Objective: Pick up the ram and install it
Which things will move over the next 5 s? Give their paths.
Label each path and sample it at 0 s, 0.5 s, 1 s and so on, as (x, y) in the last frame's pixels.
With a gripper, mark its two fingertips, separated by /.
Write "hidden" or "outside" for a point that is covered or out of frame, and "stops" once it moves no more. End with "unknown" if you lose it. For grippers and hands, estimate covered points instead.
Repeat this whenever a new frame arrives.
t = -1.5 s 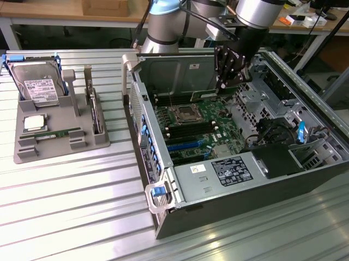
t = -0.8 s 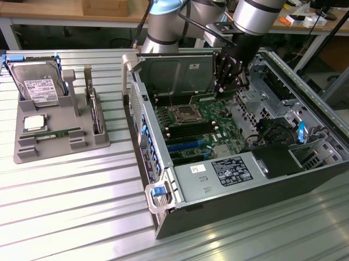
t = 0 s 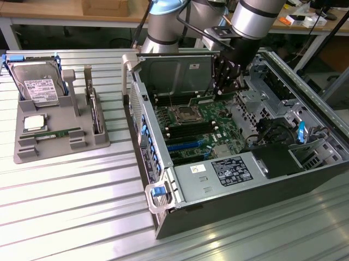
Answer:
green RAM stick: (210, 99) (210, 101) (209, 103) (208, 105) (208, 106) (207, 107) (206, 109) (205, 111) (204, 113) (202, 114) (201, 116)
gripper: (215, 97)/(216, 98) (214, 99)/(215, 100) (213, 101)/(214, 102) (212, 102)/(213, 103) (212, 104)/(212, 105) (211, 106)/(212, 106) (210, 107)/(211, 108) (210, 108)/(210, 109) (209, 110)/(209, 111) (208, 111)/(208, 112) (205, 113)/(205, 114)

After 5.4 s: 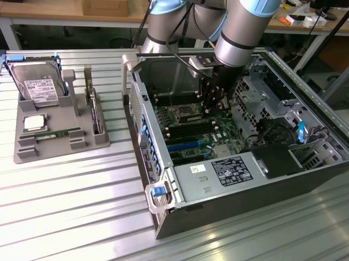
green RAM stick: (200, 117) (200, 122) (199, 125) (198, 127) (196, 128) (195, 127) (194, 128) stops
gripper: (203, 115)/(204, 115) (205, 120)/(205, 121) (204, 123)/(205, 124) (202, 125)/(202, 126) (200, 125)/(201, 126) (200, 125)/(200, 126) (199, 125)/(199, 126) stops

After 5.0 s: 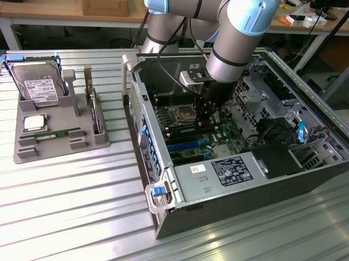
gripper: (197, 126)/(197, 127) (197, 127)/(197, 128) (197, 127)/(197, 128) (197, 127)/(197, 128) (196, 126)/(198, 129) (197, 122)/(199, 125) (206, 121)/(206, 121) (218, 119)/(218, 120) (229, 116)/(229, 116) (233, 110)/(233, 110) (231, 110)/(232, 110)

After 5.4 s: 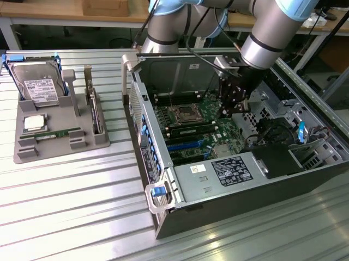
gripper: (222, 115)/(222, 116) (217, 122)/(217, 122) (217, 125)/(217, 125) (215, 123)/(216, 124) (201, 125)/(201, 125) (185, 127)/(185, 127) (176, 130)/(176, 130) (176, 130)/(176, 130) (178, 125)/(178, 125) (188, 123)/(188, 123) (202, 121)/(202, 121)

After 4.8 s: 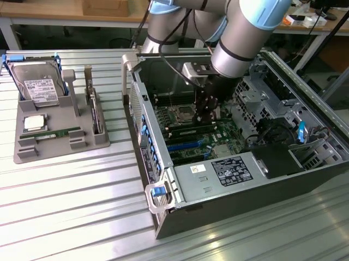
gripper: (197, 122)/(197, 122) (208, 119)/(208, 119) (217, 117)/(217, 117) (227, 108)/(227, 108) (229, 104)/(229, 104) stops

